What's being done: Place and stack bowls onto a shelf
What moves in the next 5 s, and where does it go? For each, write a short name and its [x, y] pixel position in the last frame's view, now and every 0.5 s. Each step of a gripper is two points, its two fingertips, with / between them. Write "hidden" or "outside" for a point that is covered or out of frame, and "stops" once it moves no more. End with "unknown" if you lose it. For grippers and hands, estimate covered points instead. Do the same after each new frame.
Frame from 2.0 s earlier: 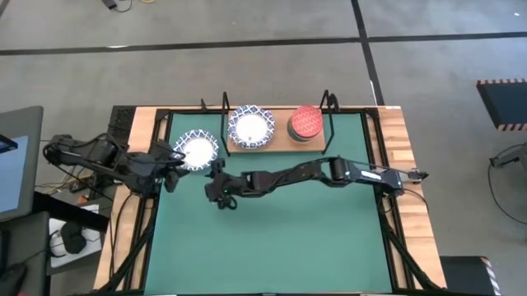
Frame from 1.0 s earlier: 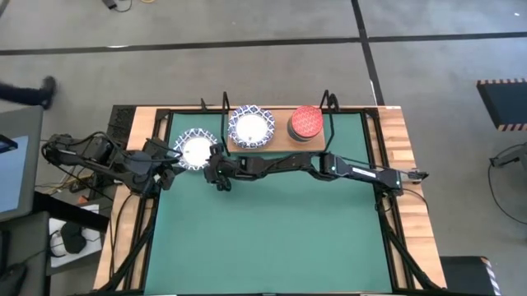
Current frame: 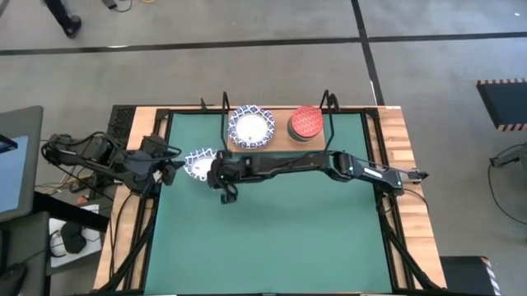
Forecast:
blue and white patterned bowl: [203, 165] [217, 175] [227, 182] [249, 168] [243, 149] [248, 128] [252, 115] [255, 114] [255, 117] [255, 119] [255, 122]
blue and white patterned bowl: [251, 127] [251, 127] [251, 127] [251, 127] [254, 114] [254, 114] [255, 114] [256, 116] [256, 118] [256, 121] [255, 123]
robot's left gripper: [180, 155]/[186, 163] [180, 148]/[187, 156] [181, 146]/[188, 153] [181, 144]/[187, 151] [185, 147]/[192, 154] stops
robot's right gripper: [213, 179]/[213, 178] [230, 185]/[230, 184] [241, 189]/[241, 189] [257, 177]/[257, 176] [256, 160]/[256, 160] [252, 127]/[252, 126] [255, 132]/[255, 129] [251, 126]/[253, 117] [251, 113]/[253, 111] [251, 129]/[252, 128] [241, 129]/[242, 127]

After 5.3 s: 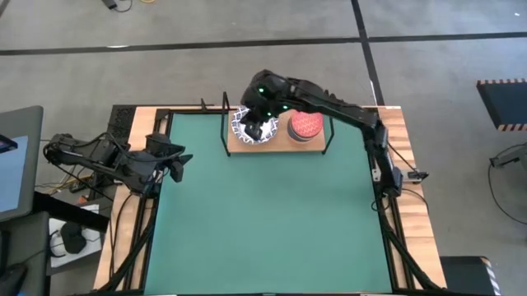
robot's left gripper: [187, 148]/[193, 155] [195, 147]/[201, 154] [223, 158]/[223, 159] [240, 166]/[240, 166] [223, 176]/[223, 176] [219, 179]/[219, 179] [206, 171]/[206, 171] [205, 167]/[205, 167] [201, 168]/[201, 168] [206, 171]/[206, 171] [206, 177]/[206, 177]
robot's right gripper: [240, 123]/[241, 121] [241, 161]/[241, 159] [285, 156]/[285, 155] [318, 155]/[318, 155] [324, 173]/[324, 171] [329, 179]/[329, 179] [337, 180]/[337, 180] [335, 177]/[335, 177] [333, 180]/[333, 180] [332, 179]/[332, 179] [334, 187]/[334, 187]

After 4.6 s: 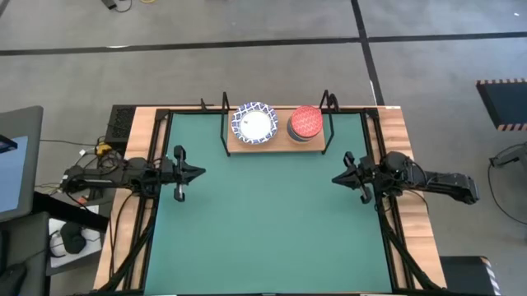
robot's left gripper: [206, 171]/[206, 171] [204, 177]/[204, 177] [206, 178]/[206, 178] [207, 179]/[207, 179] stops

